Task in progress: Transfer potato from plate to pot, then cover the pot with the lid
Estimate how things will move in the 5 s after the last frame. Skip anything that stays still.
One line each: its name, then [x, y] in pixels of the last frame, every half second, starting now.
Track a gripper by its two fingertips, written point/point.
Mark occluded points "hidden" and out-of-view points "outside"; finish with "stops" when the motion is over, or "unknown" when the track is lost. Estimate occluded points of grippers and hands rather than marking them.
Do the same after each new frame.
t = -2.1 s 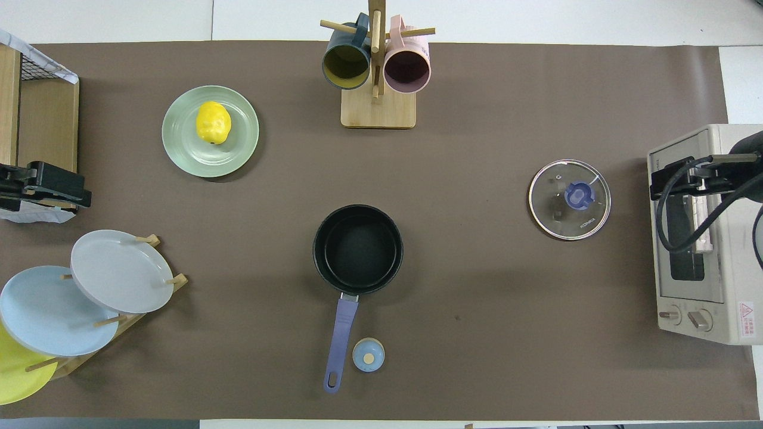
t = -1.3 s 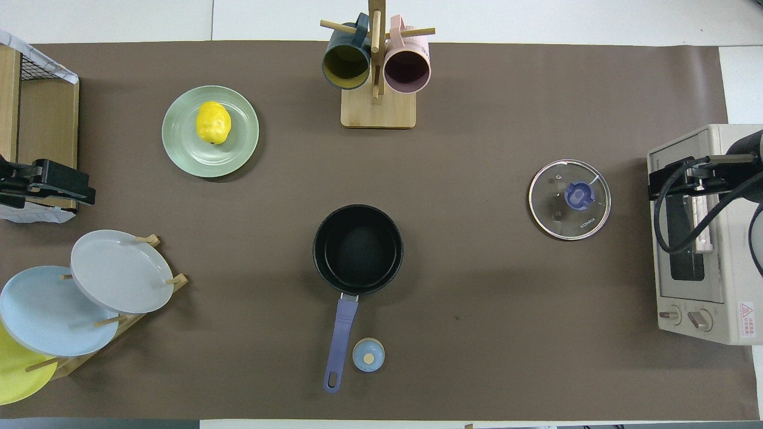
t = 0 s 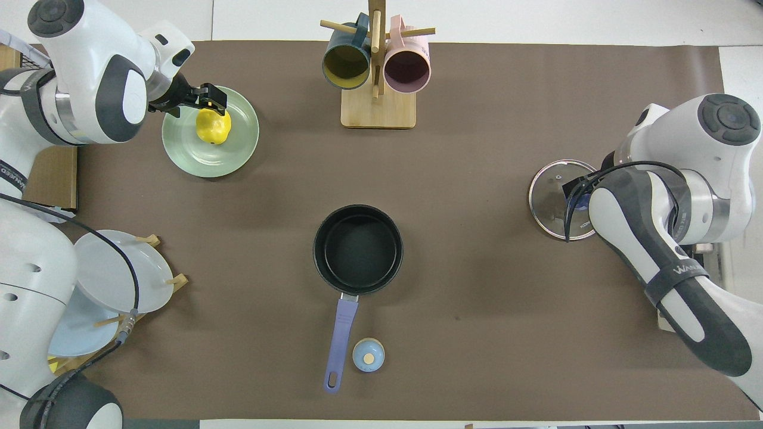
yellow potato: [213, 122] [213, 122] [213, 122] [217, 136] [224, 170] [345, 248] [360, 248] [355, 251] hidden [345, 259] [345, 259]
glass lid with blue knob: [569, 200] [569, 200] [569, 200] [568, 200] [568, 200] [561, 196] [524, 200] [498, 206] [484, 204] [471, 208] [406, 231]
robot's left gripper: [220, 110]/[179, 112] [229, 115]/[189, 117] [226, 117]/[199, 119] [216, 108]/[190, 112] [238, 154]/[204, 164] [363, 239]/[333, 246] [372, 234]/[345, 239] [371, 247]/[345, 250] [377, 250]/[340, 253] [335, 223]/[285, 227] [180, 197]/[119, 199]
robot's right gripper: [611, 180]/[569, 193] [605, 187]/[564, 198] [594, 190]/[553, 201] [593, 190]/[556, 202] [588, 192]/[561, 202] [586, 187]/[557, 198] [548, 190]/[517, 201] [519, 197]/[486, 207] [506, 197]/[472, 205] [501, 199]/[467, 206] [445, 222]/[409, 224]

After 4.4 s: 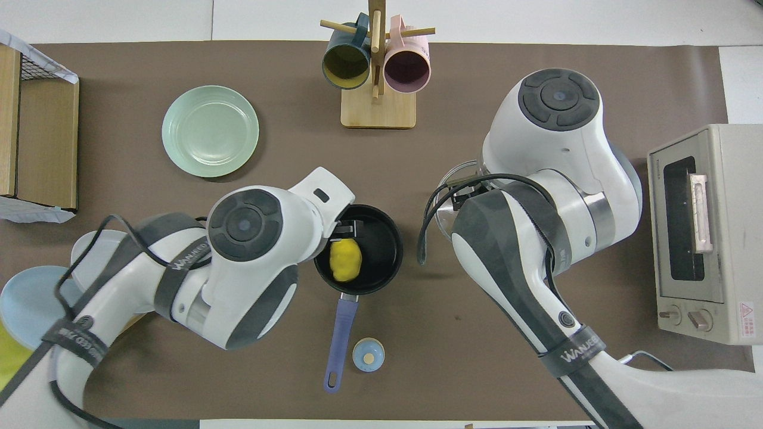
glass lid with blue knob: [480, 205] [416, 228] [365, 247] [359, 251] stops
robot's left gripper: [350, 230]/[302, 234] [200, 197]/[141, 200] [106, 202]/[38, 202] [90, 212]/[19, 213] [85, 188]/[16, 191] [99, 192]/[33, 195] stops
robot's right gripper: [502, 199]/[468, 206] [459, 216]/[423, 220] [381, 244]/[346, 245] [372, 250]/[339, 251] [375, 252]/[342, 252] [376, 252]/[343, 253] [376, 252]/[343, 253] [374, 251]/[341, 251] stops

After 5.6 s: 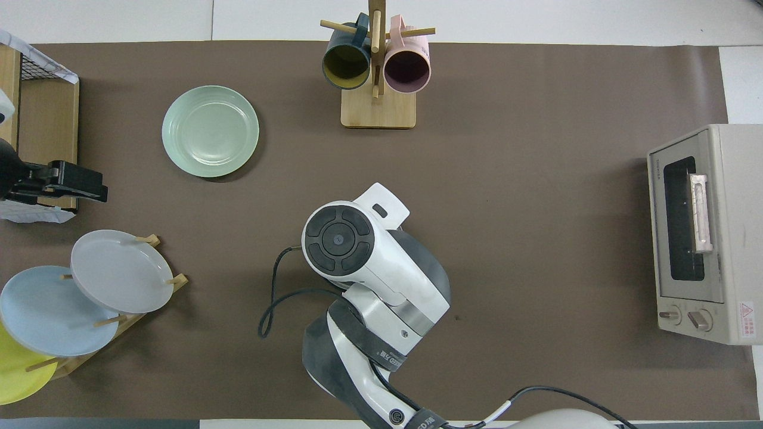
glass lid with blue knob: [358, 251] [360, 247] [368, 235] [369, 233] [354, 253] stops
robot's right gripper: [375, 245]/[342, 246] [375, 245]/[342, 245] [386, 240]/[353, 239] [381, 246]/[348, 243] [374, 253]/[341, 252] [374, 250]/[341, 251] [373, 248]/[341, 250] [373, 248]/[340, 250] [381, 246]/[334, 250] [413, 229]/[362, 230] [544, 198]/[483, 200]

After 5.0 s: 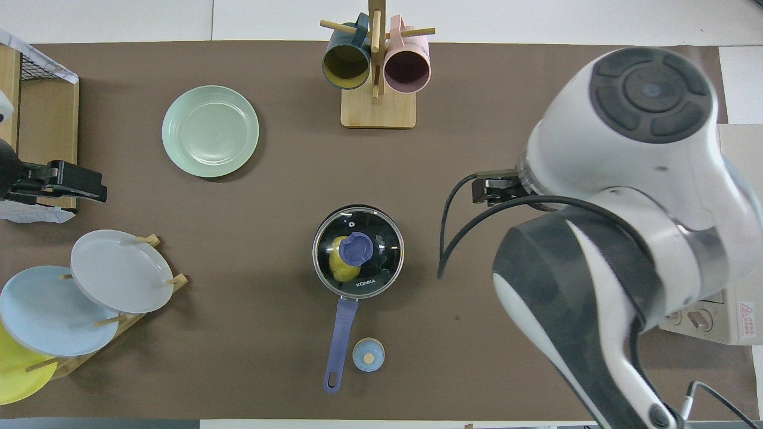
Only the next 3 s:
robot's right gripper: [554, 198]/[492, 199] [660, 201]/[589, 202] [688, 206]/[619, 205] [689, 205]/[620, 205] [709, 205]/[642, 201] [723, 200]/[657, 197] [722, 196]/[655, 194]

